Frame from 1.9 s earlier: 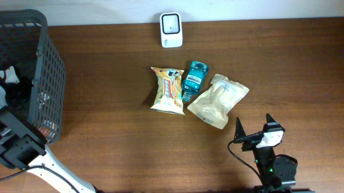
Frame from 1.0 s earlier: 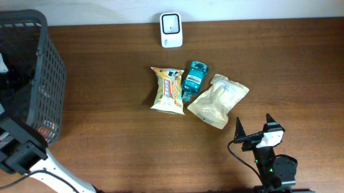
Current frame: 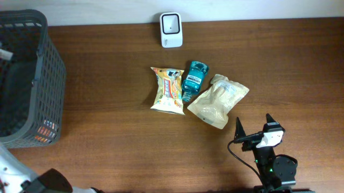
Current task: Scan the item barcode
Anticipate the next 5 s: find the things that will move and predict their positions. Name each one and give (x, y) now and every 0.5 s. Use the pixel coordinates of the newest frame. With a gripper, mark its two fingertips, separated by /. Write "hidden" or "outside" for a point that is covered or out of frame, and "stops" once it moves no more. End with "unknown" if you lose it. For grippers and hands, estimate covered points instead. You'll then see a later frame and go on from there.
small white, black and red packet: (2, 53) (99, 51) (164, 55) (180, 68) (196, 81) (206, 90) stops
robot's left gripper: outside (93, 18)/(93, 18) (185, 63)/(185, 63) (198, 80)/(216, 83) (175, 62)/(198, 65) (95, 61)/(126, 58) outside/(9, 53) outside outside/(18, 87) (24, 118)/(48, 120) (26, 133)/(43, 135)

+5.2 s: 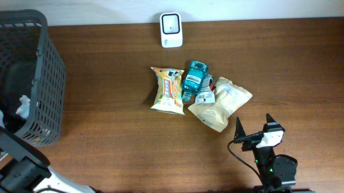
small orange pack: (39, 132) hidden hidden (46, 19) hidden hidden (180, 80) stops
robot's left gripper: (32, 134)/(37, 135) (13, 119)/(18, 118) outside (104, 25)/(107, 23) (185, 77)/(189, 77) (173, 79)/(198, 83) (140, 68)/(171, 69) (89, 89)/(120, 80) (77, 88)/(105, 72) (80, 88)/(107, 72) (80, 89)/(108, 72)
robot's right gripper: (238, 118)/(266, 114) (238, 118)/(266, 114) (238, 118)/(266, 114) (238, 118)/(266, 114) (238, 118)/(266, 114) (238, 118)/(266, 114) (238, 118)/(266, 114) (238, 118)/(266, 114) (238, 117)/(265, 114) (228, 127)/(248, 110) (239, 105)/(269, 100)

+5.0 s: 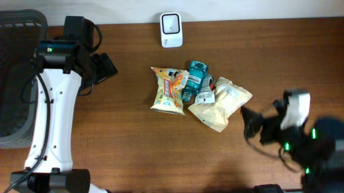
beige plastic pouch: (221, 103) (220, 104) (219, 104) (225, 104) (231, 105) (238, 105) (238, 95) (224, 48) (202, 32) (179, 26) (204, 25)
robot's right gripper: (239, 105)/(269, 100) (217, 87)/(239, 93) (214, 98)/(236, 105) (236, 103)/(260, 111) (227, 108)/(244, 112) (234, 109)/(240, 111) (238, 100)/(238, 100) (224, 47)/(224, 47) (178, 28)/(179, 28) (174, 27)/(174, 27) (198, 27)/(199, 27)

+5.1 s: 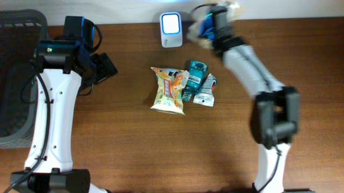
small white, black and red packet: (206, 91) (206, 91) (206, 91) (206, 91) (206, 91) (206, 91) (206, 91) (206, 91) (206, 91) (209, 92) (224, 99)
beige plastic pouch: (212, 25) (333, 78) (338, 94) (341, 104) stops
robot's right gripper: (223, 22)/(223, 22) (340, 73)/(340, 73) (340, 84)/outside outside outside (337, 115)/(337, 115) (323, 71)/(323, 71) (231, 59)/(247, 65) (202, 88)/(215, 89) (205, 90)/(219, 91) (222, 92)/(238, 92)

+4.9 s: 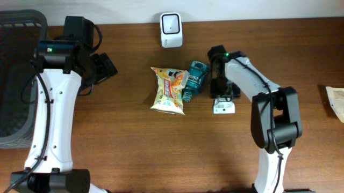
robot's right gripper: (220, 97)/(234, 97) (222, 90)/(235, 90) (217, 97)/(228, 96) (220, 96)/(225, 96) (217, 86)/(227, 86) (221, 100)/(233, 99) (224, 99)/(232, 98) (218, 94)/(231, 94) (217, 97)/(230, 95) (223, 100)/(235, 98) (223, 93)/(231, 91)

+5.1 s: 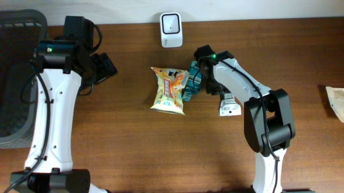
small white, black and red packet: (228, 101) (231, 101) (233, 102) (233, 101) (224, 95) (223, 96) stops
robot's right gripper: (222, 90)/(230, 89) (222, 95)/(234, 93) (234, 97)/(245, 97) (229, 93)/(236, 94) (224, 87)/(227, 87) (227, 88)/(227, 88) (226, 79)/(226, 79) (213, 94)/(235, 95) (213, 96)/(235, 96) (218, 94)/(228, 94) (218, 95)/(225, 95)

